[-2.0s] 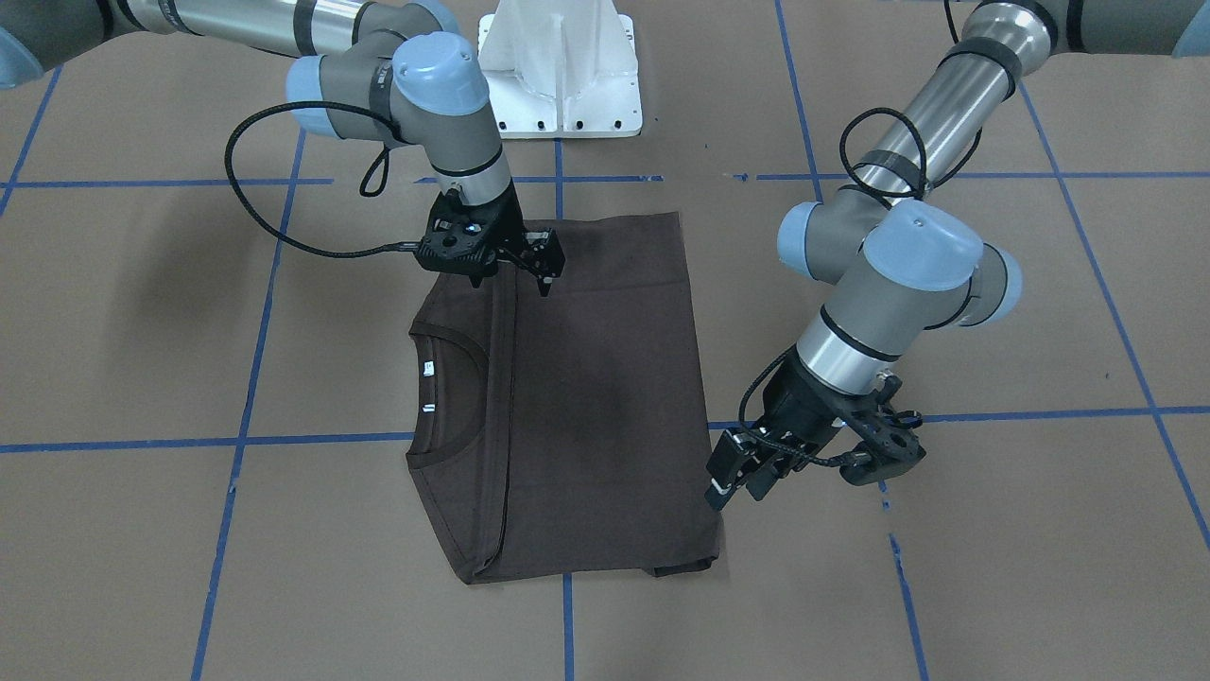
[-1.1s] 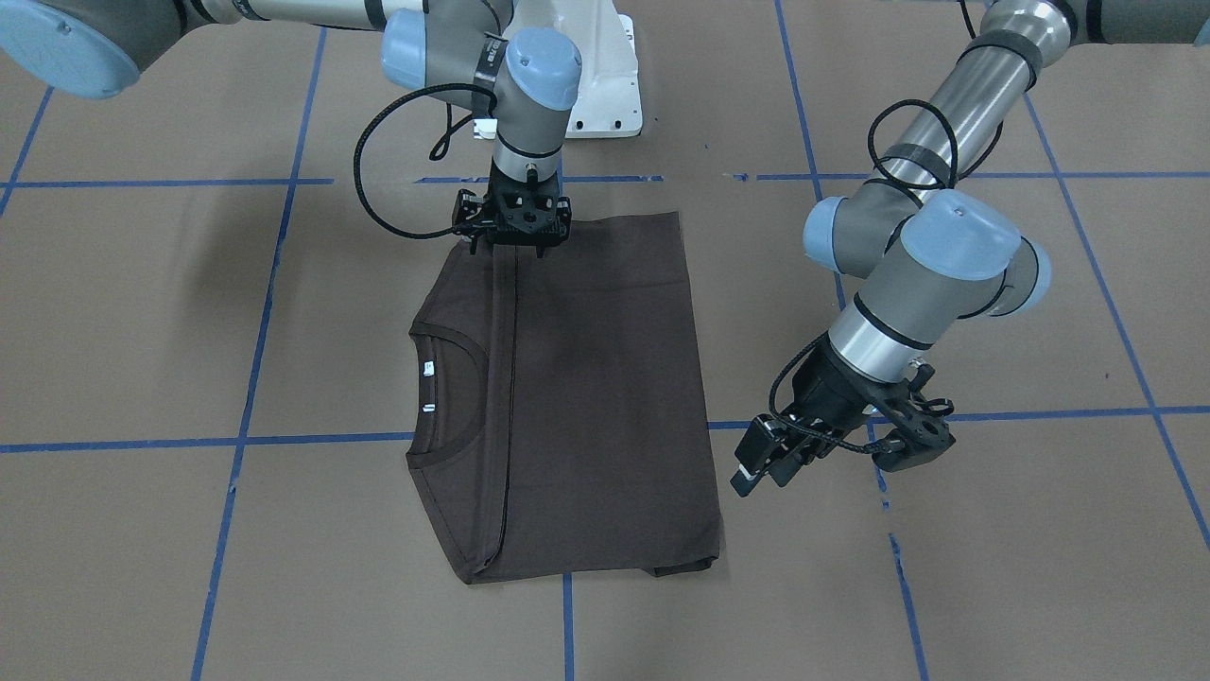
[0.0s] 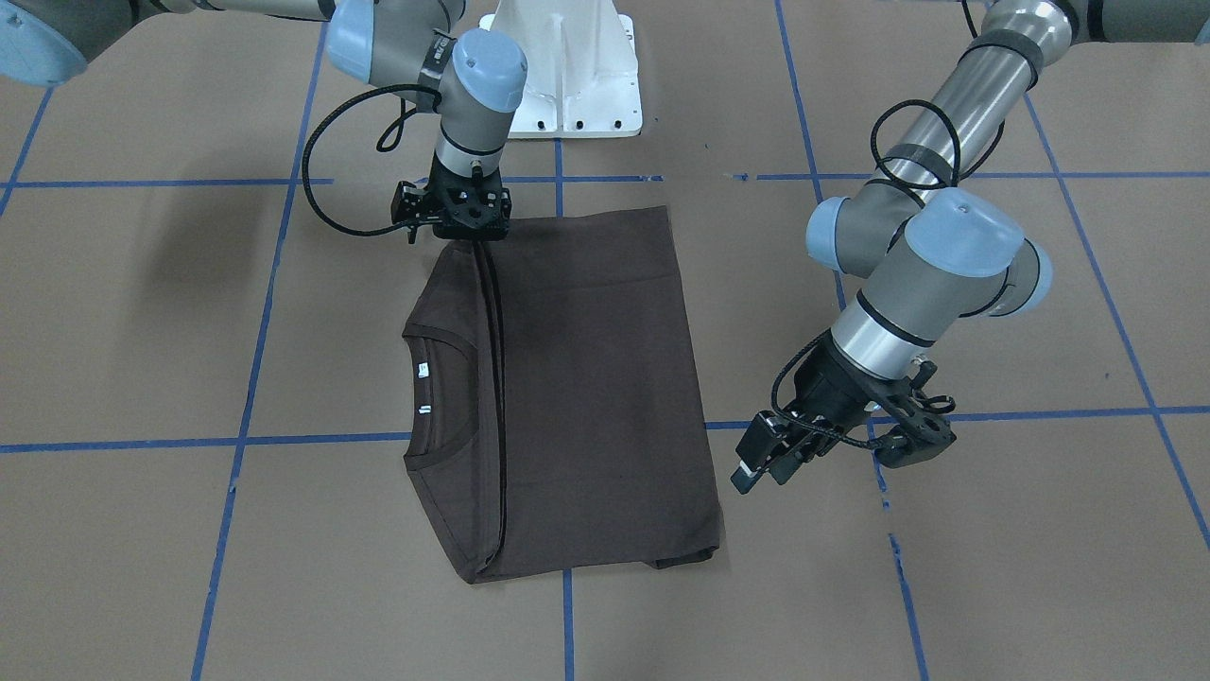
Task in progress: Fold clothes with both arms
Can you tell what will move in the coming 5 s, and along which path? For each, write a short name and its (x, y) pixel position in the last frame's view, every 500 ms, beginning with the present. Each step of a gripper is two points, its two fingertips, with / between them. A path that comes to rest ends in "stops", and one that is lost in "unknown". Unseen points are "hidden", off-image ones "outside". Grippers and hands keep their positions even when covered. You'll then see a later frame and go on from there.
robot's left gripper: (774, 481)/(738, 489) (771, 479)/(735, 486) (763, 473)/(728, 479) (762, 472)/(727, 478) (760, 470)/(725, 477) (760, 470)/(725, 477) (759, 470)/(724, 477) (728, 417)/(697, 424) (686, 283)/(659, 288) (657, 230)/(629, 238) (665, 218)/(637, 229)
robot's right gripper: (474, 244)/(413, 242) (423, 244)/(359, 245) (465, 257)/(400, 248) (479, 266)/(436, 245) (482, 261)/(446, 241) (483, 256)/(452, 240) (471, 248)/(470, 247) (474, 236)/(473, 235) (470, 220)/(468, 220) stops

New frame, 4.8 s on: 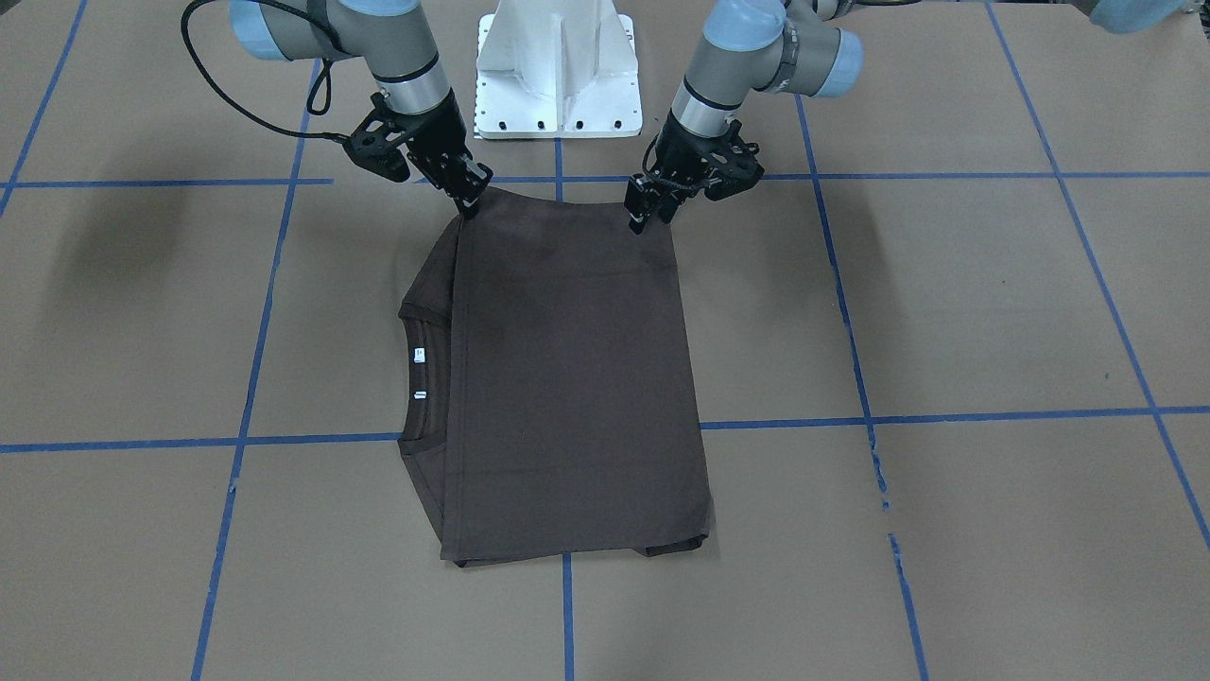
dark brown T-shirt: (560, 380) (560, 380) (560, 380) (560, 379) (560, 372) (561, 297) (558, 293) (554, 294) (552, 298) (553, 307) (554, 314)
robot's left gripper: (661, 223)/(633, 233) (667, 212)/(639, 224) (666, 207)/(640, 218) (657, 211)/(648, 215) (648, 198)/(647, 198) (645, 111)/(644, 112) (647, 78)/(646, 78) (666, 166)/(665, 166) (675, 235)/(674, 235) (699, 339)/(694, 341) (745, 356)/(697, 369)
robot's right gripper: (472, 218)/(471, 218) (473, 218)/(472, 218) (473, 219)/(471, 218) (473, 219)/(471, 219) (474, 216)/(472, 215) (469, 149)/(467, 148) (463, 110)/(462, 109) (466, 204)/(465, 204) (467, 276)/(465, 275) (496, 369)/(484, 363) (501, 417)/(445, 396)

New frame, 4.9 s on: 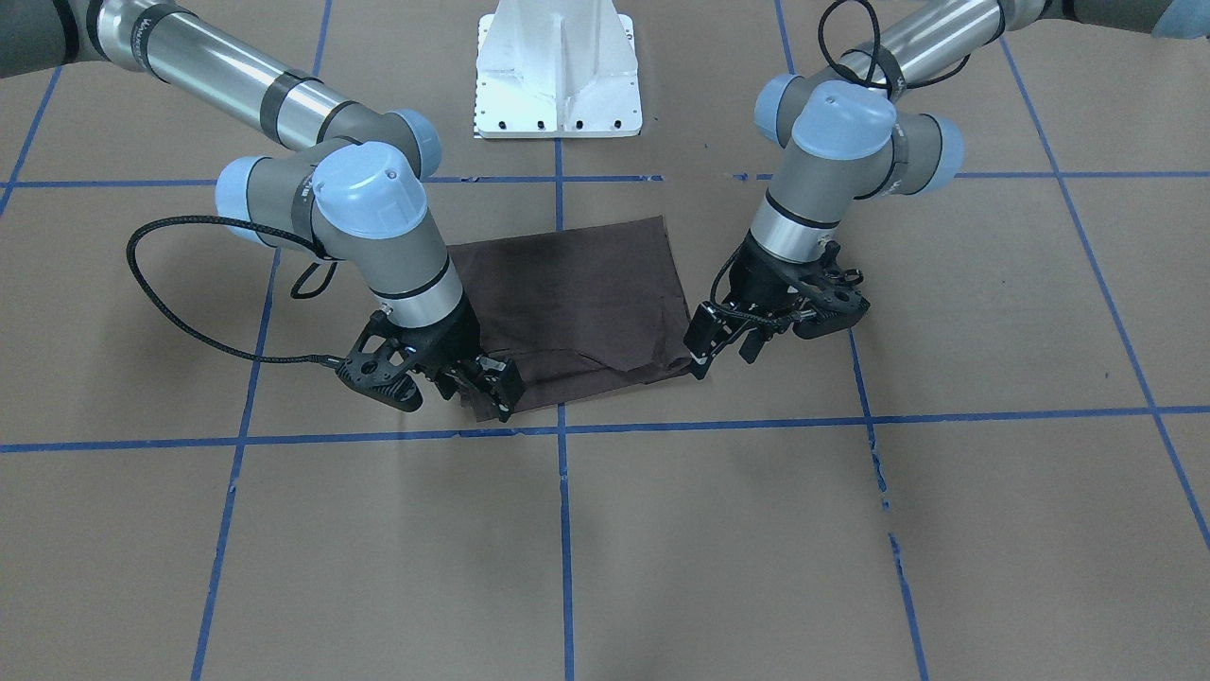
robot's left gripper: (743, 362)/(698, 376) (824, 352)/(761, 351) (1100, 393)/(1019, 376) outside outside outside outside outside outside outside outside/(1178, 323)
robot's right gripper: (505, 418)/(452, 397) (413, 422)/(351, 403) (169, 410)/(93, 407) outside outside outside outside outside outside outside outside

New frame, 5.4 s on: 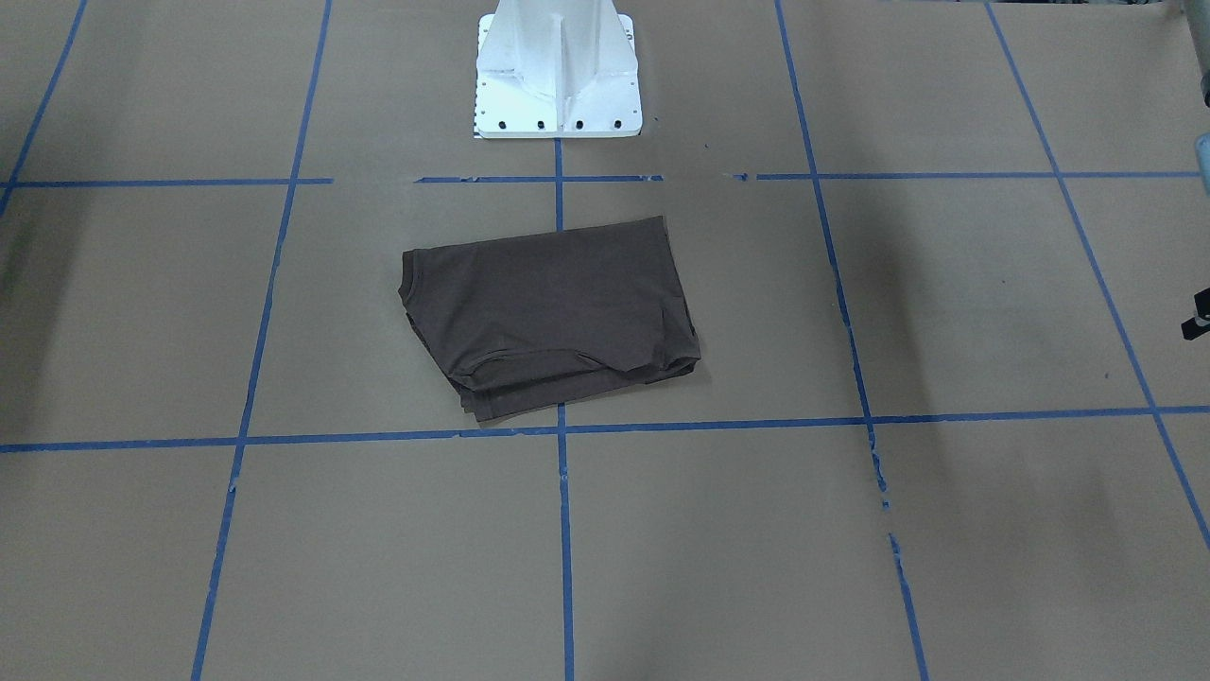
robot's left gripper: outside/(1188, 334) outside outside outside outside stops

